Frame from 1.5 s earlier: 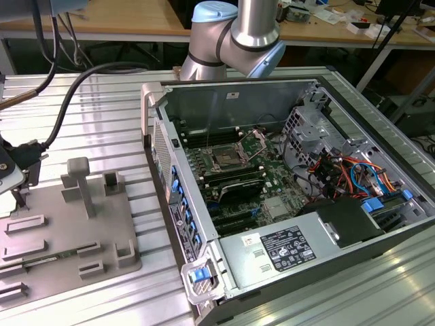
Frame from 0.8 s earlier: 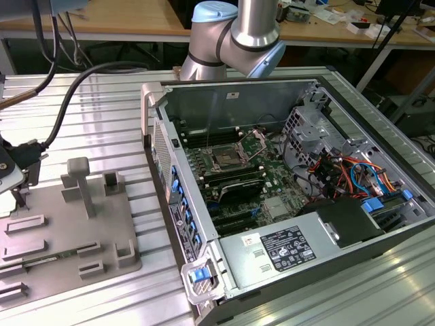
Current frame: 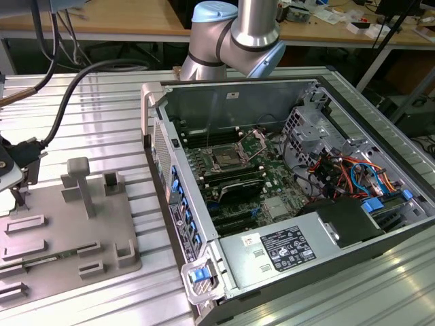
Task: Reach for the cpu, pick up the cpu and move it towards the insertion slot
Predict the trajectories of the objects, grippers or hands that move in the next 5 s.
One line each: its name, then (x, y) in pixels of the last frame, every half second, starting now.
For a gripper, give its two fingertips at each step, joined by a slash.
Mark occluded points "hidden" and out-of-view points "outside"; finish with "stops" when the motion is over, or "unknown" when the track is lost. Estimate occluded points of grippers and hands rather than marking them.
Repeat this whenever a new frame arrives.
square silver CPU: (0, 203) (0, 202) (0, 202) (0, 201) (0, 200) (0, 199) (0, 198) (0, 197) (0, 195) (0, 193) (0, 192)
gripper: (20, 204)/outside (20, 204)/outside (19, 203)/outside (19, 203)/outside (19, 202)/outside (18, 202)/outside (17, 200)/outside (16, 198)/outside (15, 196)/outside (14, 195)/outside (13, 194)/outside

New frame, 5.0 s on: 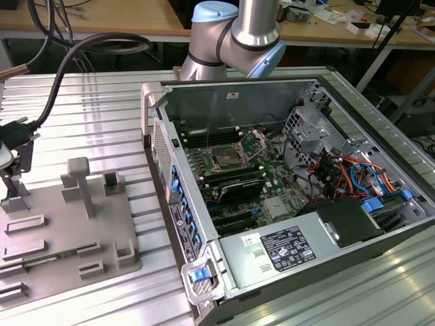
square silver CPU: (0, 192) (0, 191) (0, 190) (0, 189) (0, 189) (0, 189) (0, 185) (0, 178) (0, 174) (0, 172) (1, 170)
gripper: (13, 194)/outside (12, 192)/outside (11, 191)/outside (11, 191)/outside (11, 191)/outside (13, 190)/outside (17, 189)/outside (11, 180)/outside (7, 174)/outside (7, 174)/outside (19, 173)/outside

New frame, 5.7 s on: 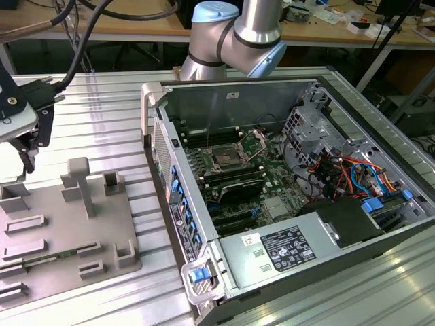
square silver CPU: (2, 168) (1, 164) (2, 163) (6, 162) (8, 162) (9, 161) (15, 160) (17, 158) (16, 155) (18, 155) (23, 153)
gripper: (28, 170)/outside (26, 167)/outside (30, 166)/outside (35, 165)/outside (34, 164)/outside (34, 164)/outside (40, 163)/outside (43, 162)/outside (41, 158)/outside (42, 157)/outside (50, 156)/(6, 163)

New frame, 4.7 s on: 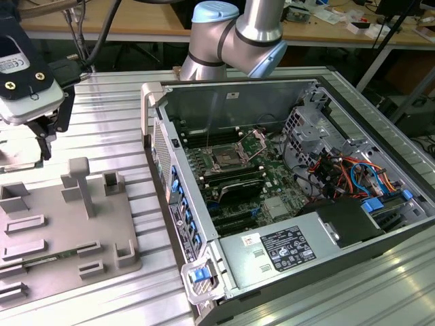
square silver CPU: (19, 154) (25, 153) (30, 151) (29, 151) (29, 151) (29, 150) (35, 149) (44, 149) (53, 148) (61, 147) (65, 147)
gripper: (44, 157)/outside (53, 156)/(10, 162) (53, 154)/(9, 160) (53, 153)/(9, 159) (53, 152)/(9, 158) (53, 152)/(9, 158) (58, 152)/(14, 158) (67, 151)/(24, 156) (75, 150)/(33, 155) (82, 149)/(41, 154) (88, 148)/(47, 154)

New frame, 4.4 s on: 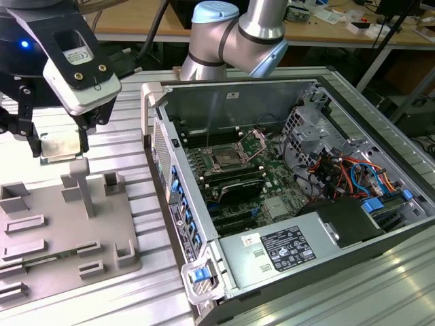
square silver CPU: (61, 147) (64, 147) (68, 147) (71, 146) (75, 146) (77, 146) (78, 146) (79, 146) stops
gripper: (81, 149)/(40, 154) (86, 148)/(46, 154) (92, 148)/(52, 153) (95, 148)/(56, 153) (96, 148)/(57, 153) (97, 148)/(57, 153) (98, 148)/(58, 153) (99, 148)/(60, 153) stops

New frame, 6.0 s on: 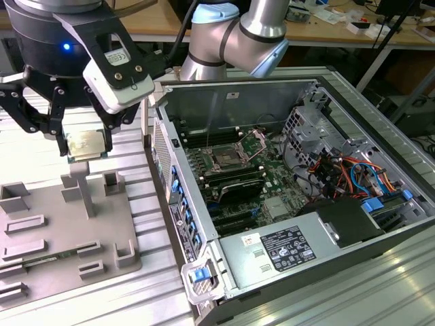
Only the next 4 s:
square silver CPU: (86, 145) (91, 145) (96, 144) (100, 144) (104, 143) (109, 143) (120, 142) (126, 141) (128, 141)
gripper: (106, 148)/(67, 153) (111, 147)/(73, 152) (116, 146)/(78, 151) (120, 146)/(83, 151) (123, 145)/(87, 150) (127, 145)/(91, 150) (141, 143)/(106, 148) (142, 143)/(107, 147) (144, 142)/(109, 147)

